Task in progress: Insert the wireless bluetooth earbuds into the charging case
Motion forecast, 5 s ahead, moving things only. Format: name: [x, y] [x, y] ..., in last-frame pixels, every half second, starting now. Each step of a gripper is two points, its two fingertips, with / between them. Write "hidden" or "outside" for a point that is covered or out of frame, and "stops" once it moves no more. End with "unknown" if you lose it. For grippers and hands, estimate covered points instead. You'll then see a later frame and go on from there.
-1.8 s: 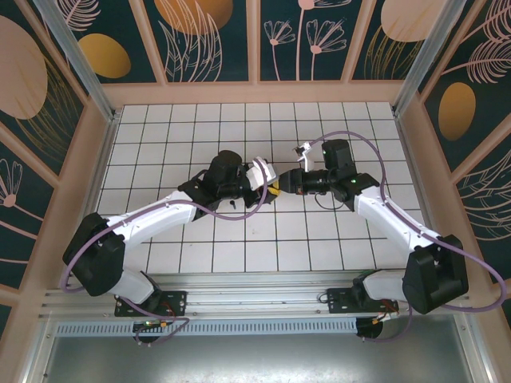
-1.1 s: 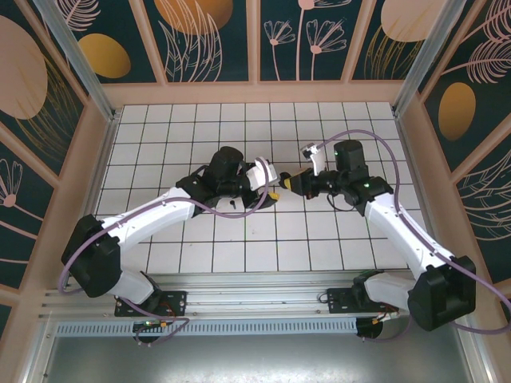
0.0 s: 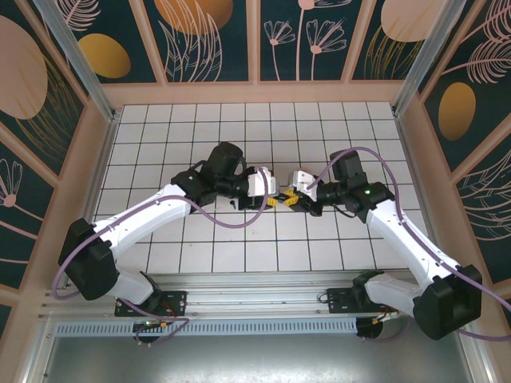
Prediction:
black charging case: [283, 197] [284, 199] [286, 200] [292, 197] [293, 195] [293, 194] [292, 193] stops
robot's left gripper: [276, 187]/[276, 201] [277, 194]/[276, 201] [282, 198]/[282, 204] [287, 194]/[287, 199] [289, 193]/[289, 198] [289, 193]/[289, 198] [287, 187]/[288, 201] [284, 192]/[284, 203] [284, 193]/[284, 201] stops
robot's right gripper: [285, 202]/[285, 198] [283, 202]/[283, 198] [299, 200]/[302, 188] [299, 203]/[300, 191] [299, 201]/[300, 190] [297, 200]/[298, 191] [295, 194]/[296, 189] [291, 196]/[291, 192] [291, 197]/[291, 192] [291, 197]/[291, 192] [293, 193]/[295, 182]

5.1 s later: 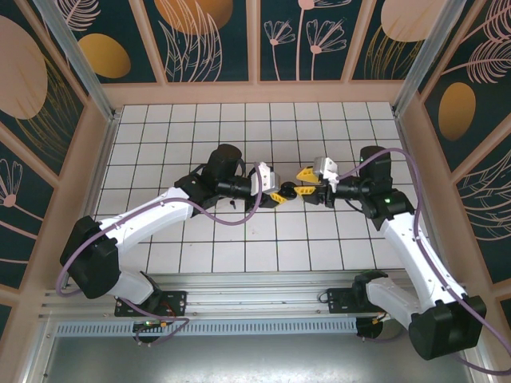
black charging case: [288, 191] [289, 192] [289, 193] [289, 192] [286, 190] [274, 186] [255, 179] [239, 174] [232, 175] [226, 175] [224, 177]
robot's left gripper: [285, 193]/[285, 198] [285, 194]/[285, 199] [286, 197]/[286, 201] [287, 196]/[287, 201] [287, 194]/[287, 199] [272, 188]/[273, 192] [254, 184]/[255, 187] [238, 180]/[240, 182] [231, 180]/[233, 182] [225, 181]/[227, 183] [225, 183]/[227, 185]
robot's right gripper: [295, 189]/[297, 179] [296, 185]/[299, 175] [295, 189]/[299, 175] [294, 188]/[299, 174] [295, 185]/[300, 172] [301, 168]/[310, 160] [293, 172]/[303, 170] [276, 175]/[287, 173] [270, 179]/[281, 177] [263, 183]/[273, 181] [261, 192]/[269, 190]

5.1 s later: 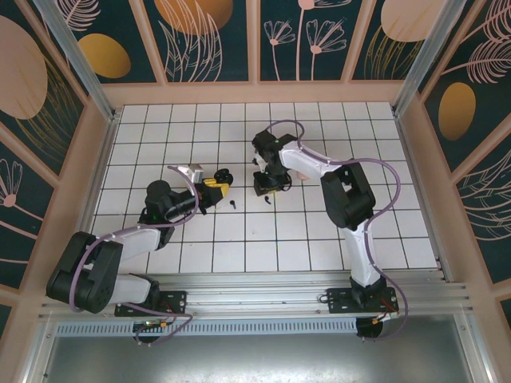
black earbud: [267, 199] [267, 199] [268, 200] [268, 200] [269, 201] [273, 204] [279, 208] [285, 212] stops
robot's right gripper: [262, 194]/[270, 192] [264, 199]/[271, 197] [265, 197]/[270, 196] [264, 197]/[270, 196] [266, 197]/[270, 196] [271, 201]/[275, 200] [280, 208]/[284, 207] [282, 209]/[289, 209] [280, 205]/[289, 204] [280, 206]/[290, 206] [283, 210]/[291, 209]

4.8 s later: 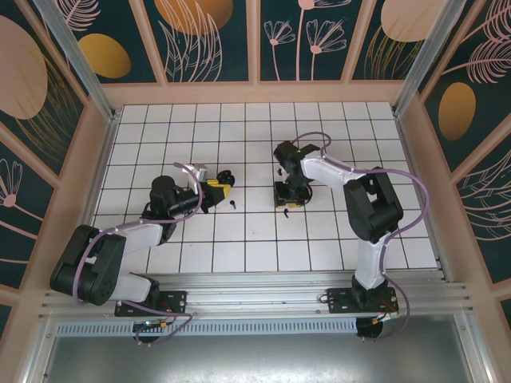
black charging case: [225, 179] [225, 179] [225, 179] [225, 180] [225, 180] [229, 181] [241, 178] [246, 175] [255, 180] [262, 179] [266, 178]
black earbud: [286, 213] [286, 213] [287, 214] [287, 214] [287, 212] [289, 207] [291, 201] [293, 196] [291, 183] [283, 177] [277, 175]
robot's left gripper: [226, 185]/[228, 186] [226, 185]/[228, 186] [226, 185]/[228, 187] [226, 185]/[228, 187] [226, 185]/[228, 187] [230, 187]/[232, 189] [242, 183]/[244, 185] [247, 181]/[249, 183] [254, 183]/[256, 186] [263, 183]/[265, 186] [266, 181]/[268, 184]
robot's right gripper: [281, 207]/[290, 207] [284, 212]/[291, 212] [284, 212]/[290, 212] [285, 211]/[291, 211] [285, 210]/[289, 210] [287, 206]/[291, 206] [289, 198]/[293, 199] [292, 191]/[295, 192] [291, 177]/[293, 178] [286, 169]/[289, 169] [277, 173]/[279, 173]

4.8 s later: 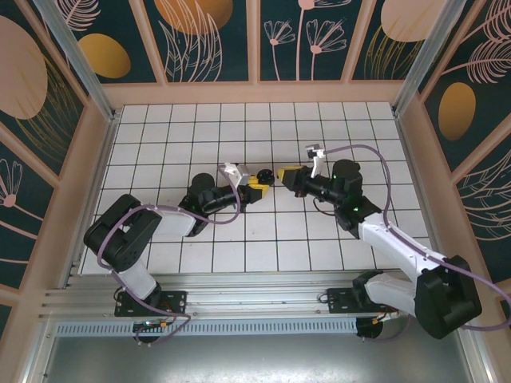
black earbud: [279, 176] [276, 175] [273, 174] [272, 175] [272, 175] [272, 176] [273, 179] [276, 184] [286, 209] [315, 241] [323, 247]
robot's right gripper: [280, 171]/[282, 170] [275, 175]/[277, 173] [274, 171]/[276, 170] [274, 172]/[276, 171] [274, 173]/[277, 171] [273, 174]/[276, 172] [274, 177]/[277, 174] [275, 179]/[278, 177] [276, 183]/[280, 178] [284, 177]/[290, 172] [313, 205]/[322, 208]

